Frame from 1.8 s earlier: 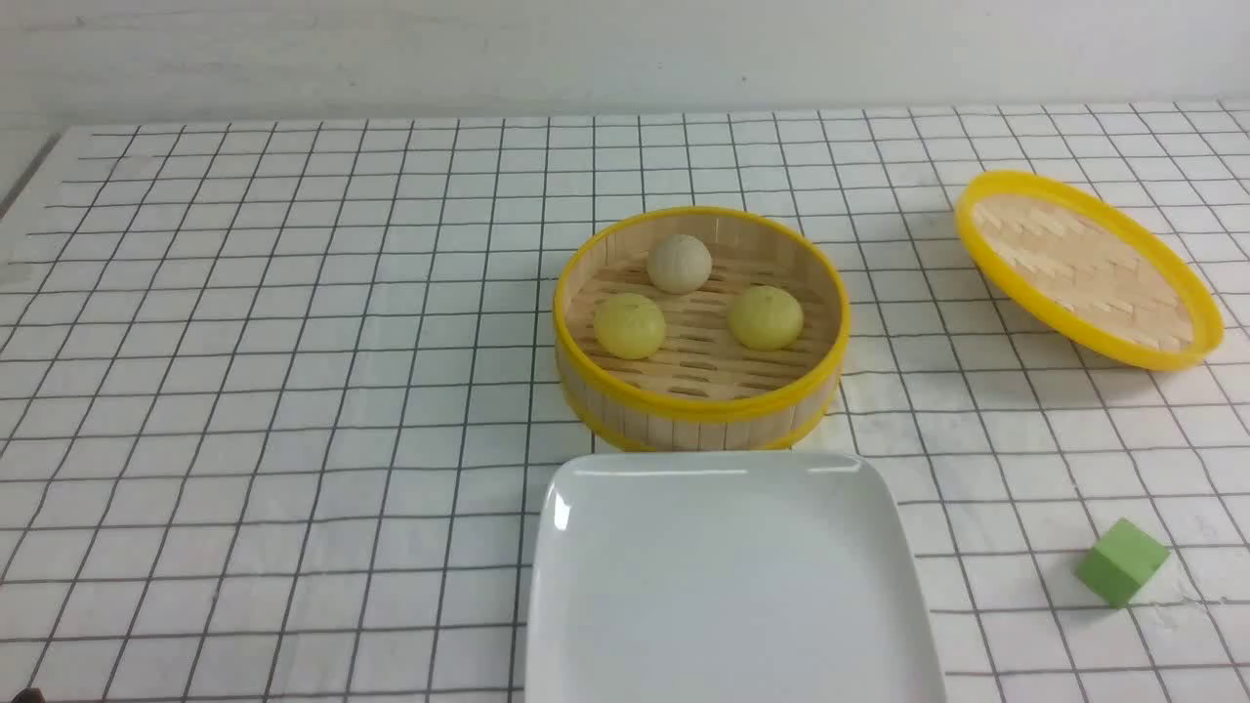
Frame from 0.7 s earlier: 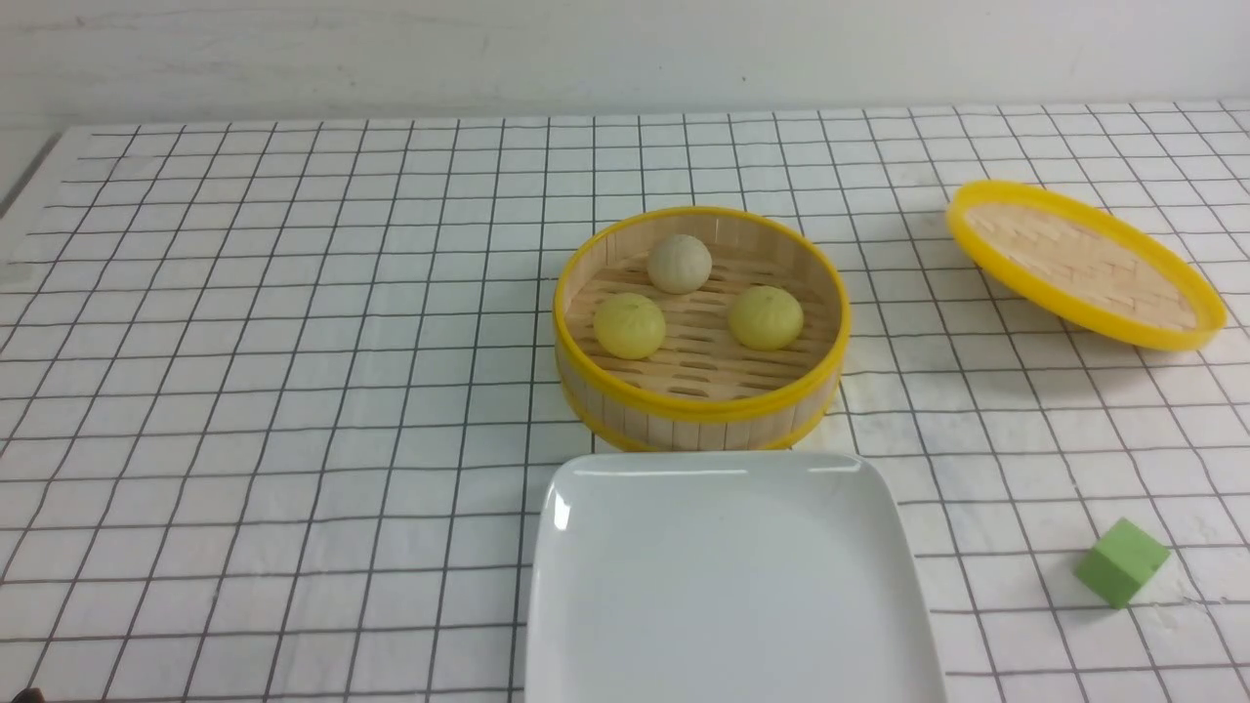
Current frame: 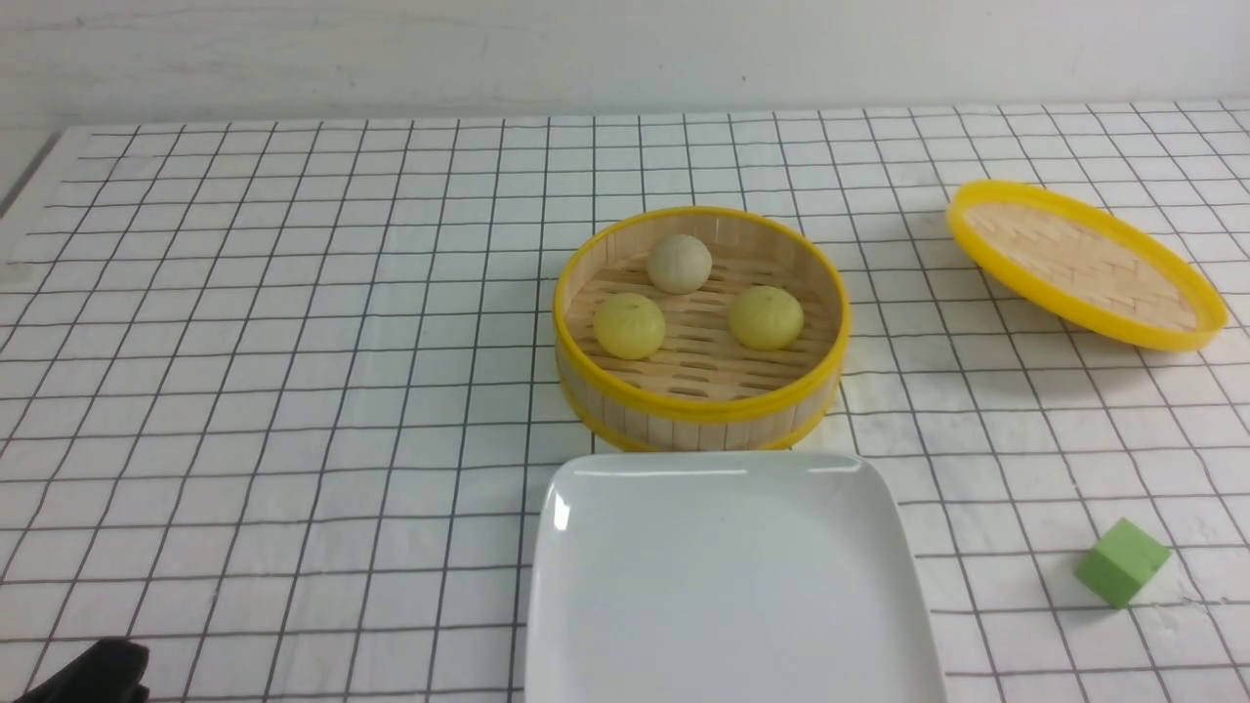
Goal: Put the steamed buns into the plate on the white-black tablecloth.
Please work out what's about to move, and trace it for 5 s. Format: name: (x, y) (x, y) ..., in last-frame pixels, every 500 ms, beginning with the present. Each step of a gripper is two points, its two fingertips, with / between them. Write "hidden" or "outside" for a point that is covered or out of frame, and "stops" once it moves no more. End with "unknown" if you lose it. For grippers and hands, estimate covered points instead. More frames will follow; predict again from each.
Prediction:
yellow steamed bun: (766, 318) (766, 318) (766, 318) (766, 318) (781, 321) (800, 479) (791, 546) (779, 560) stops
robot's left gripper: (116, 694)/(119, 659) (63, 618)/(64, 618) (163, 692)/(163, 692) (165, 687)/(173, 683) (160, 688)/(176, 681) (159, 680)/(178, 671) (158, 583)/(192, 569) (384, 439)/(431, 422) (611, 309)/(675, 309) (627, 320)/(656, 324) (566, 142)/(570, 142)
robot's right gripper: outside outside (996, 424)/(1017, 425) (769, 310)/(812, 296) (765, 321)/(773, 317) (831, 425)/(836, 423) (766, 504)/(818, 484) (1160, 513)/(1160, 513) (1223, 573)/(1224, 573) (1217, 560)/(1220, 560) (1216, 560)/(1220, 559)

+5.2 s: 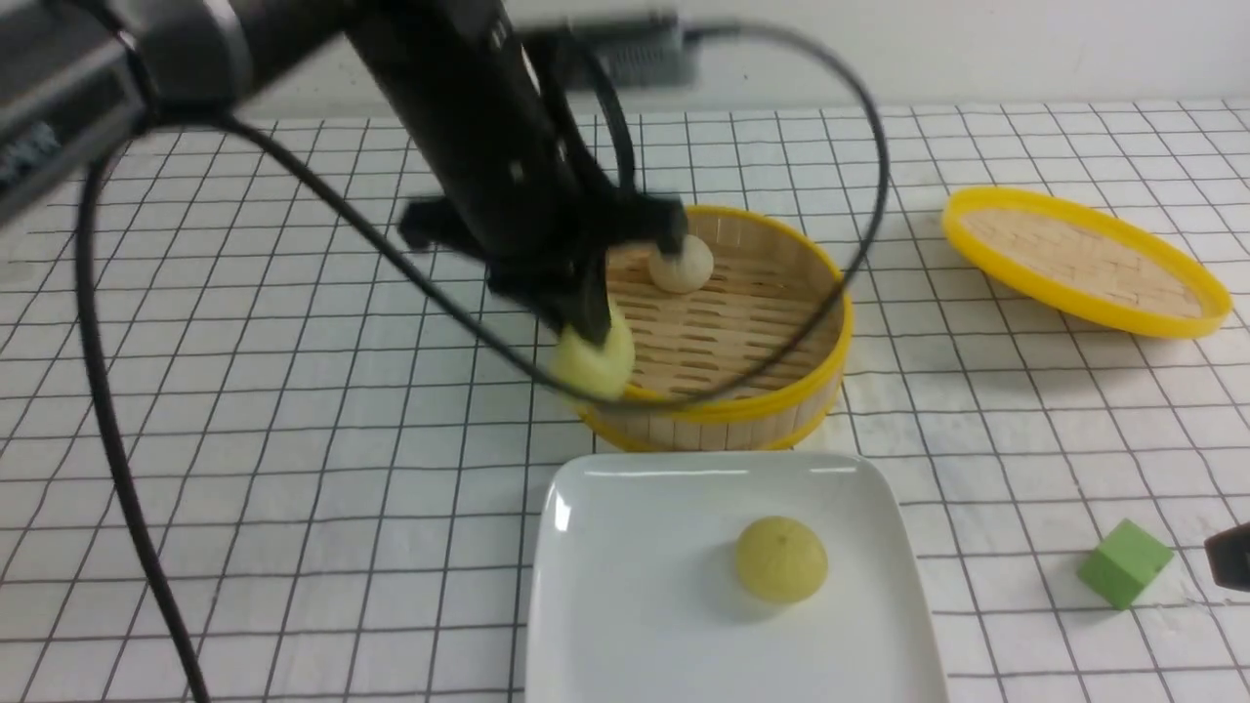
yellow steamed bun: (594, 355) (618, 435) (642, 515) (656, 562) (656, 562) hidden (656, 562) stops
white steamed bun: (678, 264) (678, 264) (678, 264) (675, 240) (662, 123) (708, 600) (728, 676) stops
robot's left gripper: (594, 334)/(599, 334) (627, 504)/(695, 518) (656, 249)/(738, 245) (668, 269)/(705, 264) (655, 105)/(659, 105) (683, 617)/(692, 622) (698, 634)/(775, 671) (705, 605)/(760, 634) (724, 604)/(726, 604) (716, 595)/(718, 596) (607, 441)/(609, 443)
robot's right gripper: (1214, 561)/(1219, 561) (1213, 560)/(1220, 559) (1201, 560)/(1210, 560) (1190, 537)/(1203, 537) (1189, 541)/(1203, 541) (1188, 547)/(1204, 546) outside outside outside outside outside

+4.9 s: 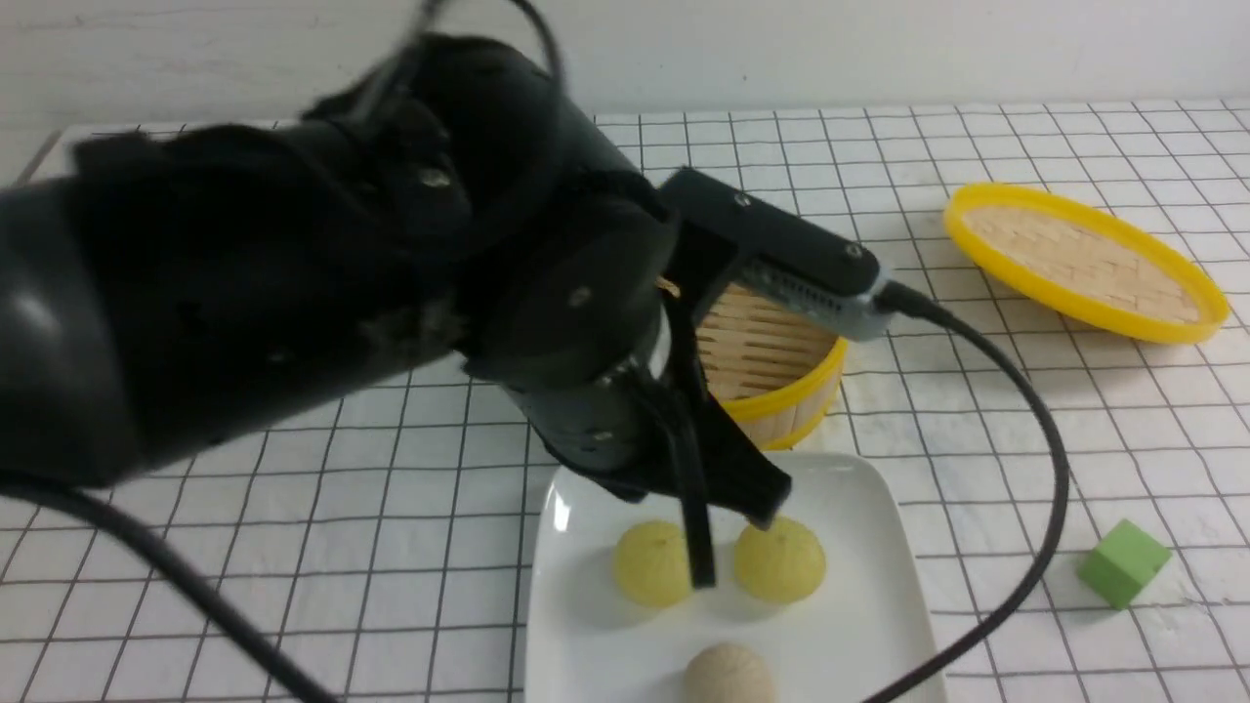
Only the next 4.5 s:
robot's left gripper: (648, 464)/(651, 465) (386, 425)/(389, 427) (397, 639)/(401, 640) (450, 672)/(454, 673) (197, 601)/(204, 603) outside outside outside stops

